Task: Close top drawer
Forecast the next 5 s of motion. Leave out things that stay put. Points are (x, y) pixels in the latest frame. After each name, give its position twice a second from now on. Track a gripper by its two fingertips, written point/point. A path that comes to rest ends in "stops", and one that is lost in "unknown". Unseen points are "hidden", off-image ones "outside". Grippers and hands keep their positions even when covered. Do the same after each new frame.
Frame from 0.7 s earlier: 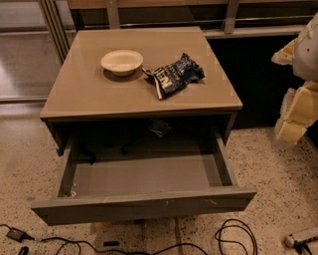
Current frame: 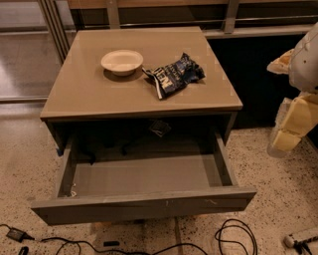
gray wooden drawer: (144, 174) (144, 174) (144, 174) (144, 174) (144, 174) (144, 174) (144, 174) (144, 174) (144, 174) (144, 172) (143, 165)
yellow robot gripper: (268, 69)/(274, 153) (245, 109)/(250, 164) (222, 148)/(225, 175) (204, 178)/(205, 184) (193, 187)/(194, 192) (182, 195)/(182, 200) (175, 202)/(174, 206) (170, 206)/(170, 211) (170, 206)/(169, 211) (171, 199)/(168, 217) (170, 179)/(161, 236)

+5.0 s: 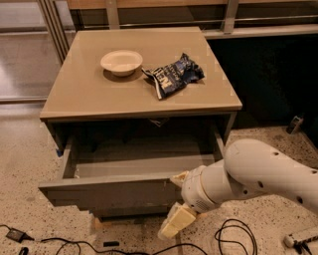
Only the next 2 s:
gray wooden drawer: (143, 165) (142, 160) (142, 154) (142, 150) (142, 149)
yellow robot gripper: (170, 179)/(161, 236) (167, 171)/(160, 208) (163, 163)/(159, 180) (161, 155)/(158, 166) (162, 149)/(156, 182)

